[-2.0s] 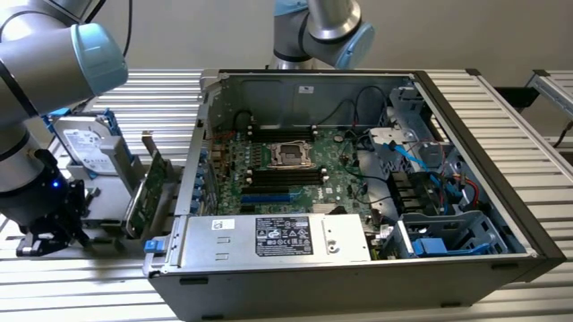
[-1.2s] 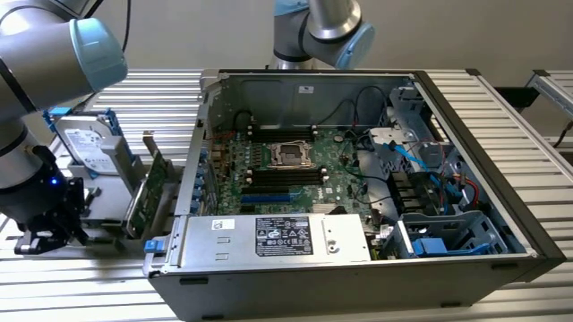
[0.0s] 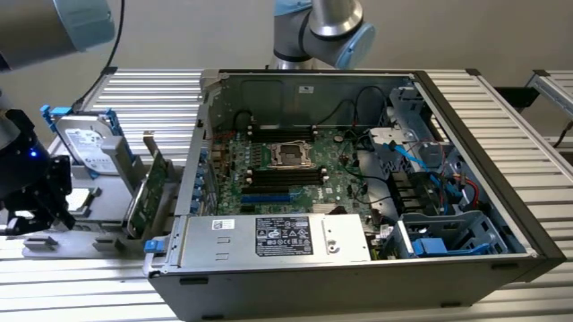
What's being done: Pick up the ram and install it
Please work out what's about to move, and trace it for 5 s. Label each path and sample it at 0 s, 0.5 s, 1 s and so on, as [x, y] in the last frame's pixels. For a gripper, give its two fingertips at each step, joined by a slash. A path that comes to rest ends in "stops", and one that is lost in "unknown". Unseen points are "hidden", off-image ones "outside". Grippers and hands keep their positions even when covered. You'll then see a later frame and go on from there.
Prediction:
green RAM stick: [50, 224] [49, 215] [48, 206] [50, 199] [56, 193] [62, 186] [64, 179] [67, 170] [74, 162] [88, 159] [102, 155]
gripper: [67, 226]/[66, 228] [63, 217]/[62, 220] [62, 208]/[60, 211] [62, 200]/[61, 202] [67, 194]/[66, 196] [72, 187]/[71, 189] [76, 180]/[75, 182] [81, 171]/[80, 173] [89, 162]/[88, 164] [103, 159]/[102, 161] [118, 155]/[117, 157]

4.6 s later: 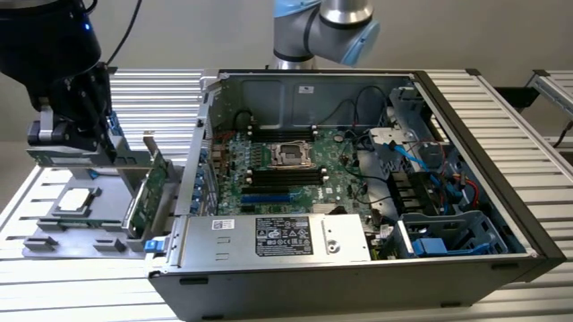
green RAM stick: [90, 158] [105, 154] [120, 150] [133, 149] [147, 147] [161, 144] [177, 140] [189, 135] [201, 131] [214, 127] [227, 123]
gripper: [106, 158]/[105, 161] [121, 154]/[120, 156] [135, 150]/[135, 152] [149, 148]/[148, 150] [161, 147]/[161, 149] [176, 143]/[175, 145] [189, 139]/[189, 141] [202, 135]/[201, 137] [213, 131]/[213, 133] [226, 127]/[226, 129] [238, 123]/[238, 125]

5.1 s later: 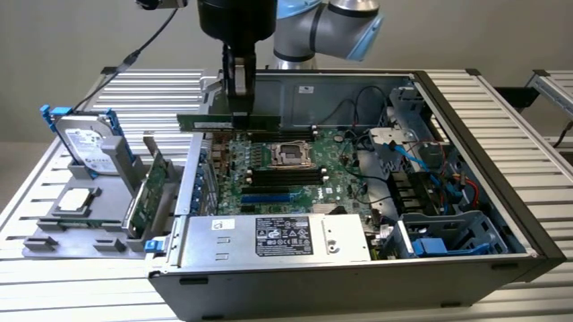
green RAM stick: [229, 123] [241, 120] [252, 117] [263, 116] [272, 113] [277, 110] [282, 107] [288, 104] stops
gripper: [241, 123]/[241, 124] [252, 119]/[252, 121] [262, 116]/[262, 118] [273, 114]/[273, 116] [283, 112]/[283, 114] [292, 110]/[293, 112] [298, 108]/[298, 109] [298, 103]/[299, 104] stops

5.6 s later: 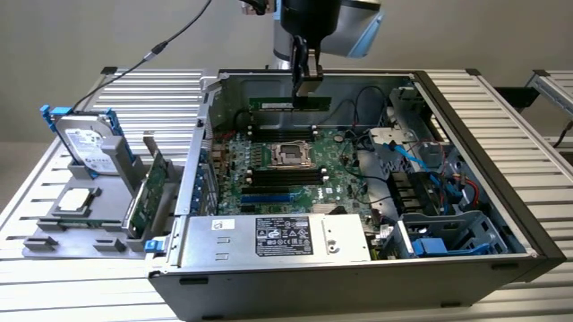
green RAM stick: [290, 105] [289, 111] [289, 116] [288, 122] [288, 127] [288, 133] [289, 138] [290, 142] [291, 147] [291, 152] [292, 156]
gripper: [298, 103]/[298, 104] [297, 109]/[297, 111] [297, 116]/[297, 117] [297, 121]/[297, 122] [296, 126]/[297, 127] [296, 131]/[297, 133] [296, 136]/[297, 138] [299, 141]/[299, 142] [299, 146]/[300, 147] [299, 151]/[300, 152] [299, 155]/[299, 157]

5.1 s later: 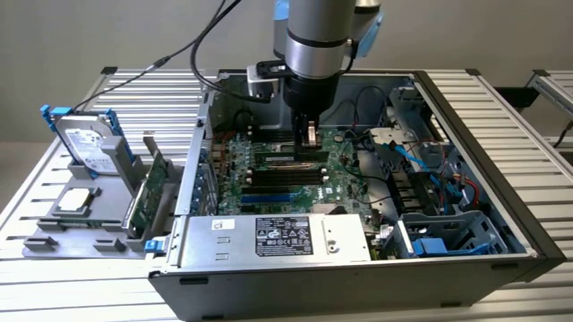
green RAM stick: [292, 157] [291, 161] [290, 164] [289, 167] [289, 169] [288, 170] stops
gripper: [299, 156]/[299, 158] [298, 160]/[298, 161] [297, 163]/[297, 164] [296, 166]/[296, 167] [295, 168]/[296, 170] [295, 170]/[295, 172] stops

